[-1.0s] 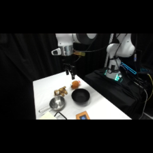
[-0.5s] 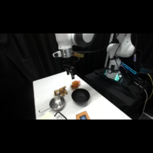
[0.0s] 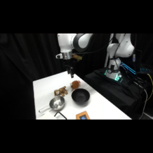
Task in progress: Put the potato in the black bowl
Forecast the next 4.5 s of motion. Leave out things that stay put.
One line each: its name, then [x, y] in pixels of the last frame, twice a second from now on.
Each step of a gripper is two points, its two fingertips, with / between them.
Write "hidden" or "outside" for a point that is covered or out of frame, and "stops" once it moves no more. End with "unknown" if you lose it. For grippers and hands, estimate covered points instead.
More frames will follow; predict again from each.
brown plush potato toy: [75, 85] [75, 85] [75, 85] [75, 85] [75, 84] [73, 83] [74, 81] [77, 84] [80, 91] [82, 95]
gripper: [69, 73]/[72, 77] [72, 75]/[74, 79] [73, 80]/[76, 84] [74, 83]/[76, 87] [74, 86]/[75, 87] [73, 85]/[73, 85] [73, 83]/[73, 83] [76, 86]/[77, 87] [81, 92]/[82, 92] [80, 94]/[83, 98]

